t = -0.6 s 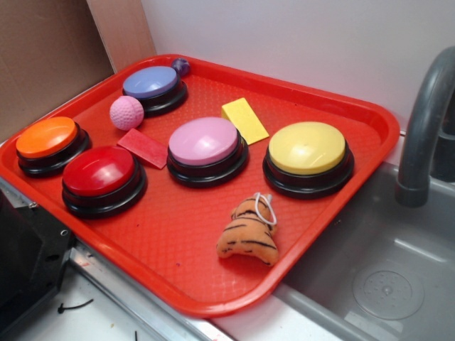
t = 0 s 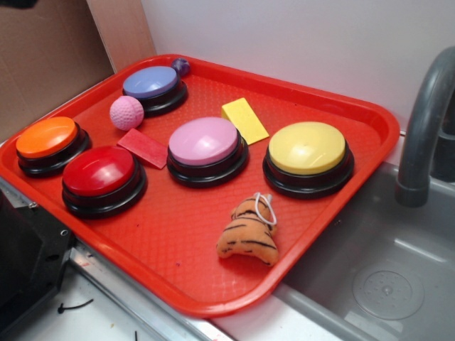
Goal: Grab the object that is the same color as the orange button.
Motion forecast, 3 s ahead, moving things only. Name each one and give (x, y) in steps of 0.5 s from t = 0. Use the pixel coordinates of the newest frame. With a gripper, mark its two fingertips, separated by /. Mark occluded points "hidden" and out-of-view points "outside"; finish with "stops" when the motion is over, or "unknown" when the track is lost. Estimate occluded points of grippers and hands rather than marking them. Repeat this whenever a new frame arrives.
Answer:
orange striped plush tiger: (249, 233) (249, 233) (249, 233) (249, 233) (256, 233) (253, 222) (212, 185)
robot's right gripper: outside (47, 60)/(100, 51) (149, 144)/(215, 125) (213, 212)/(282, 200) (252, 240)/(311, 235) (257, 239)/(298, 238) (192, 136)/(228, 140)

